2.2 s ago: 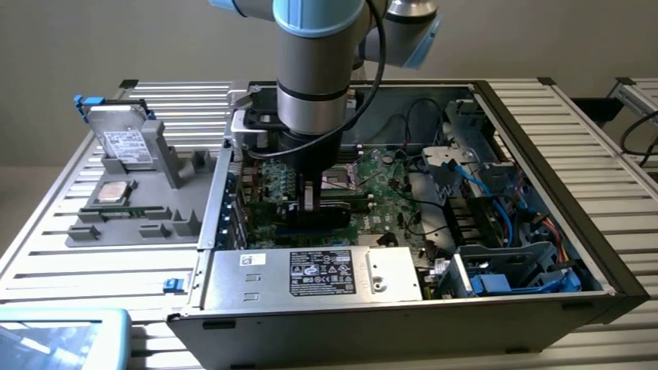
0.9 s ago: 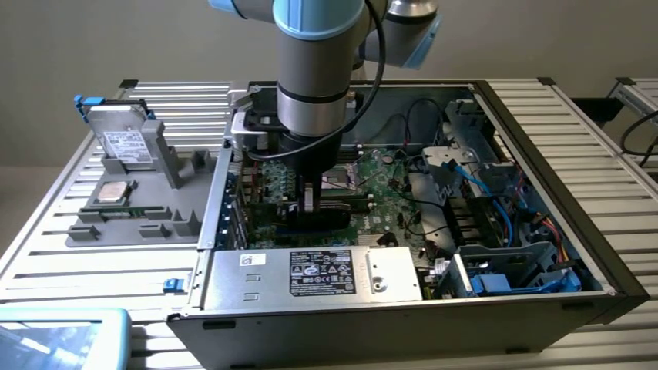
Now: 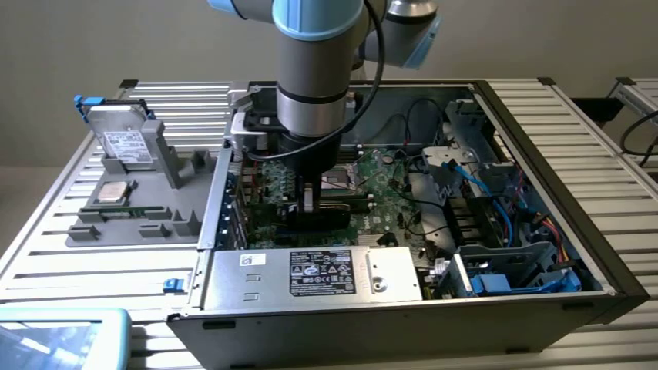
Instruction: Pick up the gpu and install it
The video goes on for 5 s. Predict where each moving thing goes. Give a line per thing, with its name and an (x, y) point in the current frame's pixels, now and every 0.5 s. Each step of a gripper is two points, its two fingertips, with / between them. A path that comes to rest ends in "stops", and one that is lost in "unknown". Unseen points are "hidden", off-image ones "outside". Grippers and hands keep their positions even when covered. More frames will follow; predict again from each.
gripper: (304, 213)/(305, 223) (304, 213)/(304, 223) (304, 214)/(304, 223) (304, 214)/(304, 224) (304, 214)/(304, 224) (304, 213)/(304, 223) (306, 201)/(306, 221) (306, 192)/(306, 212) (304, 182)/(304, 202) stops

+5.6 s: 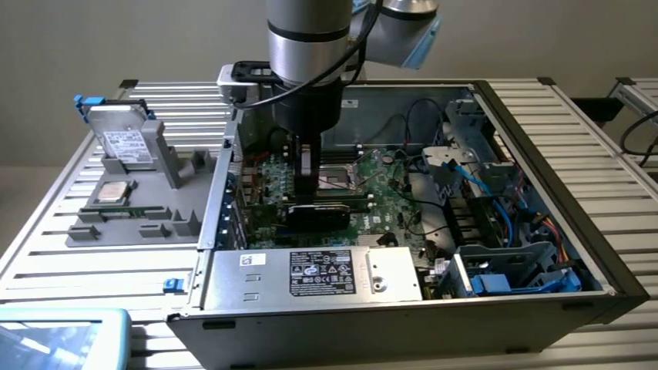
gripper: (304, 181)/(304, 200) (304, 186)/(304, 196) (300, 191)/(300, 192) (292, 193)/(292, 194) (289, 194)/(289, 195) (287, 197)/(287, 198) (288, 200)/(288, 201) (288, 203)/(288, 204) (289, 198)/(289, 199) (299, 197)/(299, 198) (302, 201)/(302, 202)

